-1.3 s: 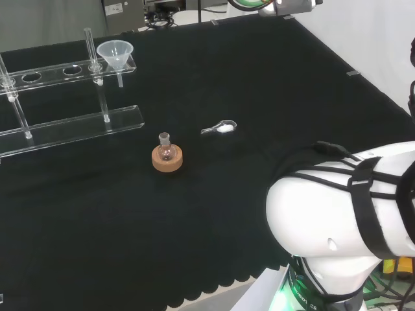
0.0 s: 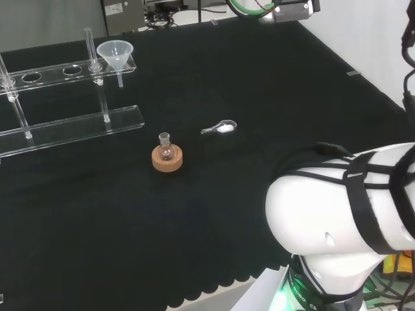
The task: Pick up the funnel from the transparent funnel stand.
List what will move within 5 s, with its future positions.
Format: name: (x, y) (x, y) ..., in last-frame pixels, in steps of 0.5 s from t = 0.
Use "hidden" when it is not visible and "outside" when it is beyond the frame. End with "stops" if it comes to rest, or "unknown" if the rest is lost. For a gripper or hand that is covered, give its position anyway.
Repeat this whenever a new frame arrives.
robot's hand: outside outside outside outside outside (122, 10) (115, 20) (105, 26) (101, 28) (99, 39) (94, 33)

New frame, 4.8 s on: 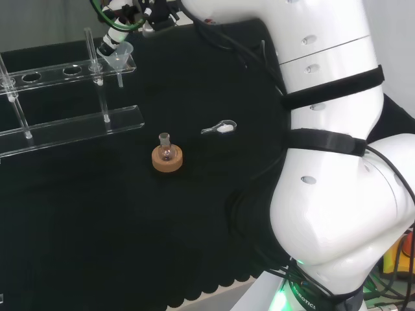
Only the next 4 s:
robot's hand: (94, 28) (95, 38) (94, 42) (92, 45) (95, 48) (100, 50) (109, 52) (112, 52) (110, 35)

